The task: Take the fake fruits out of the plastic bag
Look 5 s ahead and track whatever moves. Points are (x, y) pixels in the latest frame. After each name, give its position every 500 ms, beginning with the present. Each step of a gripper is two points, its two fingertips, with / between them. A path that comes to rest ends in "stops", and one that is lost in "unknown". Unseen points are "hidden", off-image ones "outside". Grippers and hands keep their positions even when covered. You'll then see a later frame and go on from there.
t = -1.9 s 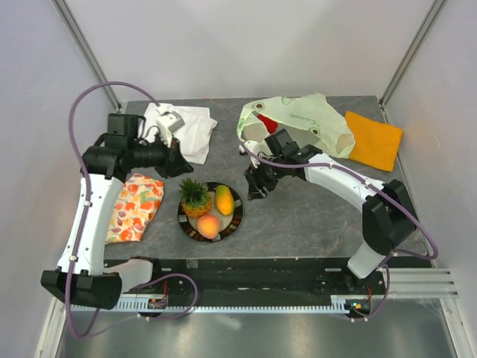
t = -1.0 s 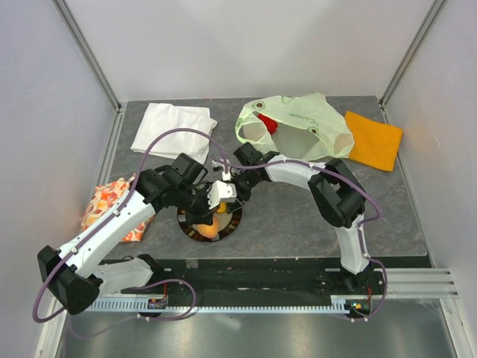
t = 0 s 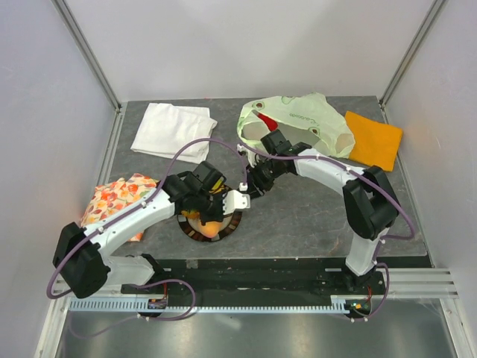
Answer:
toy pineapple: (195, 201) (195, 198) (198, 196) (202, 197) (203, 197) (203, 196) (203, 193) (205, 192) (204, 192) stops
yellow-green mango: (219, 194) (221, 196) (224, 199) (225, 199) (225, 199) (225, 199) (226, 198) (227, 202) stops
peach: (210, 226) (201, 226) stops
robot's left gripper: (222, 220)/(222, 220) (218, 229)/(218, 229) (223, 225)/(223, 225) (240, 167)/(245, 184) (222, 167)/(228, 176) (223, 177)/(224, 177) (216, 170)/(216, 170) (211, 175)/(211, 175) (204, 174)/(204, 174) (204, 179)/(204, 179) (201, 179)/(201, 179)
robot's right gripper: (246, 200)/(250, 195) (252, 194)/(257, 187) (253, 192)/(259, 185) (257, 190)/(265, 182) (259, 186)/(267, 178) (259, 186)/(267, 178) (259, 186)/(267, 178) (258, 186)/(267, 178) (249, 196)/(256, 187) (247, 196)/(254, 188) (241, 202)/(248, 194)

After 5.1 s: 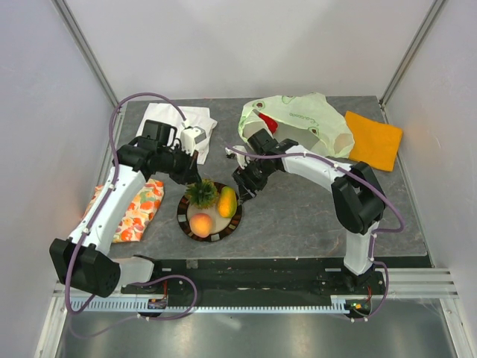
yellow-green mango: (227, 202) (226, 202) (222, 201) (217, 197) (219, 197) (225, 198) (225, 198) (224, 198) (225, 200) stops
robot's left gripper: (200, 180)/(200, 180) (196, 181)/(196, 181) (193, 182)/(194, 183) (184, 181)/(194, 187) (177, 169)/(196, 181) (189, 153)/(206, 168) (204, 179)/(217, 196) (210, 188)/(210, 188) (203, 182)/(203, 182) (201, 189)/(201, 189) (191, 183)/(191, 183)
robot's right gripper: (240, 202)/(247, 193) (235, 205)/(241, 196) (231, 208)/(237, 199) (224, 202)/(230, 194) (233, 200)/(240, 186) (251, 191)/(258, 176) (257, 183)/(266, 169) (257, 182)/(265, 168) (258, 182)/(266, 168) (260, 185)/(269, 170) (257, 188)/(265, 173)

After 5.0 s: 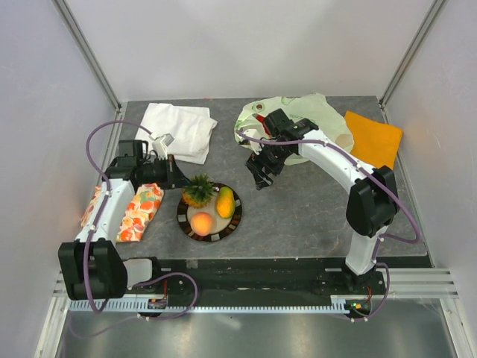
light green plastic bag: (294, 130) (294, 130) (294, 130) (294, 130) (294, 130) (294, 130) (295, 132) (289, 145) (277, 138) (273, 136) (274, 130)
orange fruit: hidden (269, 135) (269, 135) hidden hidden hidden hidden (254, 154) (253, 153) (254, 149) (256, 147)
red bell pepper: (267, 124) (267, 124) (267, 124) (267, 124) (267, 124) (267, 124) (266, 125) (262, 138) (256, 137) (252, 135) (247, 131)
robot's left gripper: (191, 183)/(191, 183) (194, 182)/(194, 182) (194, 182)/(194, 182) (186, 183)/(191, 179) (180, 146)/(192, 147) (217, 124)/(235, 129) (244, 135)/(244, 135) (222, 148)/(222, 148) (225, 152)/(225, 152) stops
robot's right gripper: (257, 188)/(265, 173) (257, 189)/(265, 174) (257, 189)/(264, 175) (256, 186)/(264, 172) (287, 152)/(299, 139) (285, 148)/(298, 141) (278, 153)/(293, 148) (293, 170)/(310, 164) (260, 157)/(276, 151) (240, 153)/(256, 149) (250, 151)/(262, 148)

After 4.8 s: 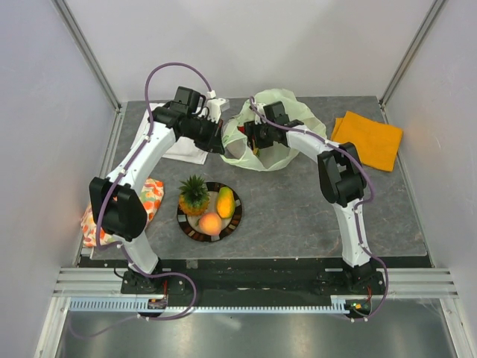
orange fruit: (254, 146) (259, 148) (251, 163) (223, 174) (215, 181) (214, 187) (214, 188) stops
robot's left gripper: (224, 152)/(224, 152) (228, 141)/(228, 141) (225, 110)/(240, 117) (166, 104)/(185, 109) (161, 123)/(179, 125) (167, 137)/(184, 138) (170, 141)/(186, 140) (171, 141)/(187, 140) (171, 138)/(186, 137) (185, 127)/(200, 127) (209, 125)/(225, 129)
robot's right gripper: (243, 149)/(255, 146) (273, 145)/(286, 136) (248, 174)/(253, 157) (220, 175)/(224, 162) (213, 188)/(215, 174) (215, 193)/(216, 179) (214, 193)/(216, 179) (217, 199)/(219, 181) (221, 194)/(224, 176) (247, 161)/(255, 142) (258, 152)/(272, 139)

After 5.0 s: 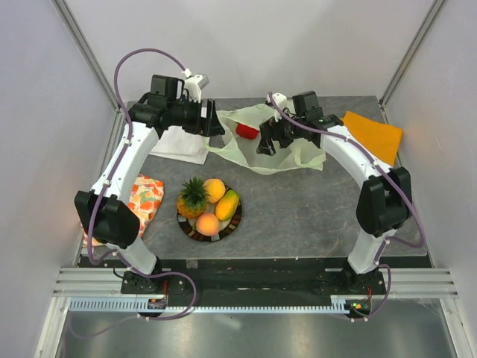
light green plastic bag: (268, 139) (272, 141) (286, 145) (281, 152) (275, 156) (264, 140) (265, 135) (284, 153) (290, 160) (283, 151) (282, 149)
red bell pepper: (247, 129) (248, 130) (260, 138) (259, 144) (258, 148) (249, 138) (248, 134) (270, 147) (287, 155) (275, 146) (267, 142)
robot's left gripper: (208, 127)/(224, 131) (207, 131)/(224, 136) (234, 148)/(234, 148) (232, 152)/(232, 152) (227, 158)/(227, 158) (226, 158)/(226, 158) (228, 153)/(228, 153) (231, 156)/(231, 156) (242, 162)/(242, 162) (240, 163)/(240, 163) (237, 161)/(237, 161)
robot's right gripper: (258, 151)/(272, 139) (263, 149)/(281, 140) (283, 163)/(304, 153) (260, 178)/(273, 166) (248, 158)/(263, 145) (247, 143)/(263, 131) (254, 141)/(256, 140) (292, 185)/(294, 183) (275, 167)/(290, 152) (272, 156)/(285, 140) (280, 150)/(284, 145)

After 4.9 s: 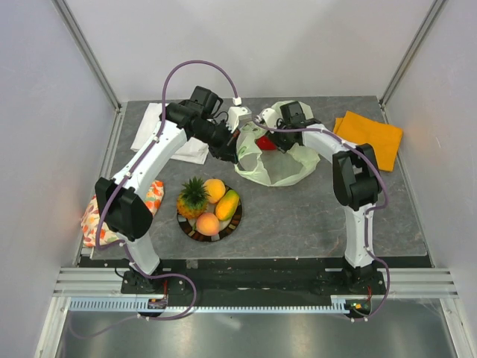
light green plastic bag: (279, 146) (292, 160) (298, 182) (297, 185) (298, 179) (292, 172) (289, 160) (288, 158) (290, 148) (284, 148) (289, 144)
red bell pepper: (267, 142) hidden (288, 169) hidden (291, 177) (287, 169) (281, 162) (278, 151) (290, 160) (264, 167) (240, 206)
robot's left gripper: (238, 162)/(238, 162) (237, 162)/(237, 162) (243, 165)/(243, 165) (245, 161)/(245, 161) (245, 153)/(245, 153) (247, 157)/(247, 157) (248, 158)/(248, 158) (248, 156)/(248, 156) (254, 129)/(256, 130) (223, 106)/(235, 113) (184, 110)/(200, 118)
robot's right gripper: (278, 149)/(282, 143) (312, 186)/(316, 181) (285, 180)/(293, 160) (275, 180)/(280, 160) (277, 193)/(279, 182) (281, 172)/(292, 152) (278, 163)/(288, 148) (283, 159)/(287, 152) (301, 171)/(306, 162) (280, 172)/(282, 159) (252, 203)/(245, 193)

